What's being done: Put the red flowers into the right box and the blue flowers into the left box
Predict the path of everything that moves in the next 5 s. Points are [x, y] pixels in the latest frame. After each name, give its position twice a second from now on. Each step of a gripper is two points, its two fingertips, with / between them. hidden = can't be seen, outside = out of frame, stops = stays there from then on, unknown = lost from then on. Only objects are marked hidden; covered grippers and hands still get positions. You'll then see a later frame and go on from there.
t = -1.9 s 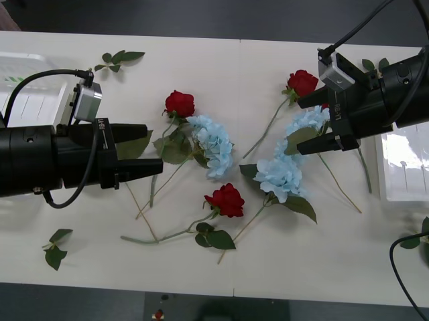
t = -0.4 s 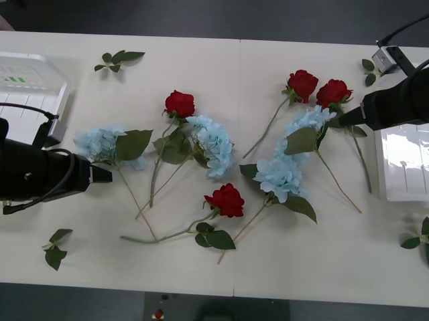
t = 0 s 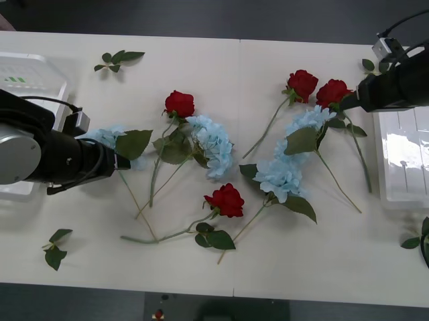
blue flower: [116, 160] [116, 160] [118, 161] [116, 162] [121, 160] [58, 99] [8, 57] hidden hidden hidden hidden
red rose: [344, 122] [344, 122] [344, 122] [344, 122] [344, 122] [344, 122] [344, 122] [348, 112] [352, 102] [356, 91] hidden
left gripper: [130, 165]/[121, 162] [142, 172]/[122, 170] [145, 177]/[121, 175] [132, 177]/[119, 175] [124, 174]/[117, 173] [54, 121]/[48, 120] outside outside outside [70, 85]/[62, 88] [112, 98]/[98, 102]
right gripper: [339, 105]/[348, 104] [333, 110]/[349, 109] [341, 114]/[357, 113] [333, 122]/[355, 120] [327, 129]/[355, 125] [326, 131]/[356, 127] [328, 133]/[357, 129] [337, 123]/[359, 120] [346, 111]/[361, 109] [356, 99]/[364, 98] outside

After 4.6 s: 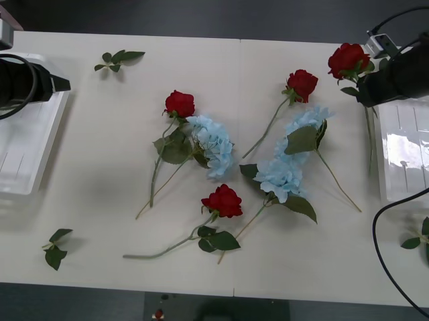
red rose: [357, 90] hidden hidden hidden [424, 185] stops
red rose: [172, 132] [172, 132] [172, 132] [172, 133] [172, 134] [168, 133] [166, 119] [195, 89] [250, 56] [294, 30] [296, 32]
left gripper: [70, 85]/[62, 88] [118, 101]/[104, 104] [166, 116]/[145, 120] [181, 128]/[159, 132] [173, 137]/[153, 139] [164, 140]/[154, 140] [161, 130]/[156, 130] [190, 95]/[185, 97] [248, 47]/[243, 50] [295, 8]/[290, 14] [297, 10]/[292, 15]
right gripper: [357, 98]/[364, 96] outside outside outside [414, 116]/[422, 114] [393, 120]/[403, 118] [369, 146]/[380, 142] [356, 153]/[367, 151] [359, 133]/[367, 139] [358, 111]/[361, 122] [340, 81]/[330, 91]

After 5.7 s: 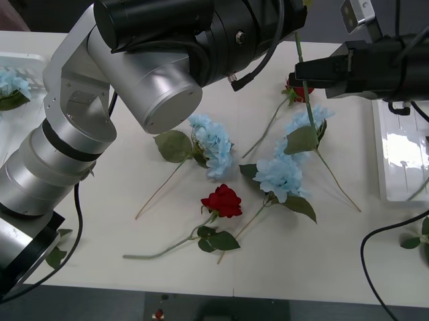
red rose: [296, 32] [297, 33] [303, 35] [349, 36] hidden hidden hidden [421, 123] stops
blue flower: [193, 154] [193, 154] [193, 154] [193, 154] [193, 154] [193, 154] [193, 154] [193, 154] [193, 154] [195, 155] [138, 117]
left gripper: [298, 11]/[292, 16] [298, 11]/[292, 16] [304, 5]/[288, 19] [292, 2]/[275, 15] [224, 60]/[211, 68] [182, 115]/[170, 119] [188, 148]/[171, 143] [200, 174]/[177, 160] [192, 178]/[173, 165] [184, 175]/[174, 169] outside
right gripper: [295, 71]/[289, 80] [289, 74]/[288, 78] [289, 74]/[289, 78] [337, 77]/[336, 80] outside outside outside outside [351, 138]/[361, 136] [343, 150]/[355, 148] [332, 167]/[346, 163]

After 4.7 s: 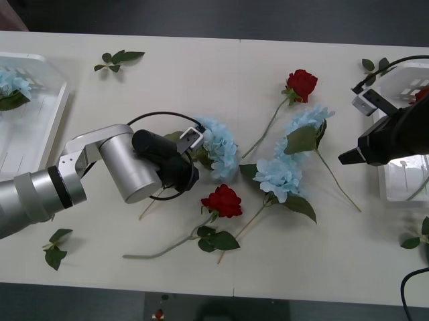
blue flower: [197, 156] [99, 92] [1, 28] hidden hidden hidden hidden hidden hidden hidden hidden
blue flower: [310, 144] [310, 144] [310, 144] [310, 144] [317, 133] [329, 113] [340, 94] [300, 59] [265, 31] [252, 26] [223, 20]
left gripper: [181, 175]/[176, 171] outside outside outside outside outside [125, 114]/[118, 118] [189, 121]/[179, 124] [243, 124]/[231, 127] [256, 112]/[244, 115] [238, 94]/[228, 97]
right gripper: [339, 159]/[351, 156] [328, 173]/[343, 168] [317, 187]/[334, 181] [318, 183]/[335, 177] [320, 170]/[334, 167] [324, 152]/[331, 152] [328, 134]/[329, 137] [289, 95]/[290, 98] [255, 62]/[255, 66] [241, 55]/[240, 59] [236, 50]/[234, 58]

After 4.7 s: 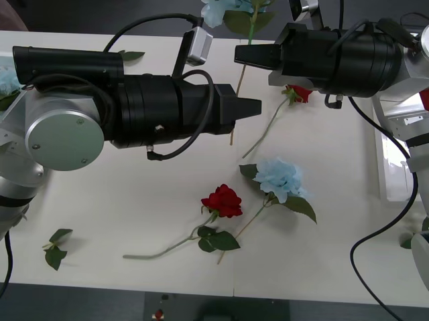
blue flower: [247, 23] [208, 18] [169, 13] [108, 5] hidden hidden [2, 152] stops
left gripper: [261, 107]/[249, 110] [223, 86]/[214, 88] [185, 64]/[179, 67] [126, 45]/[123, 48] outside outside outside [36, 111]/[32, 114] [103, 150]/[97, 151] [169, 204]/[157, 199] [195, 244]/[181, 230]
right gripper: [235, 52]/[235, 56] [236, 49]/[234, 58] [237, 45]/[234, 61] [241, 46]/[240, 66] [263, 61]/[276, 83] [276, 79]/[297, 100] [276, 92]/[296, 107] [274, 99]/[294, 112] [272, 106]/[289, 117] [271, 111]/[283, 118] [276, 112]/[282, 116]

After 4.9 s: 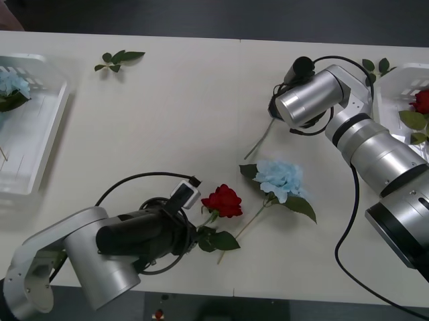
red rose: [289, 104] [303, 99] [316, 95] hidden hidden hidden hidden hidden hidden hidden hidden
red rose: [203, 223] [203, 225] [203, 226] [192, 210] [185, 183] [185, 148] [198, 112] [265, 73] [290, 46] [288, 39] [288, 39]
left gripper: [196, 243]/[181, 229] [194, 244]/[183, 234] [191, 245]/[185, 239] [185, 227]/[180, 222] [181, 198]/[176, 194] [184, 161]/[180, 159] [201, 122]/[196, 122] [272, 75]/[267, 77] [300, 44]/[295, 47] [300, 35]/[295, 39] [300, 35]/[295, 39]
right gripper: [272, 114]/[278, 117] [290, 107]/[296, 109] [307, 100]/[314, 102] outside outside outside outside [398, 99]/[404, 100] [389, 92]/[402, 90] [359, 82]/[371, 81] [322, 74]/[324, 77]

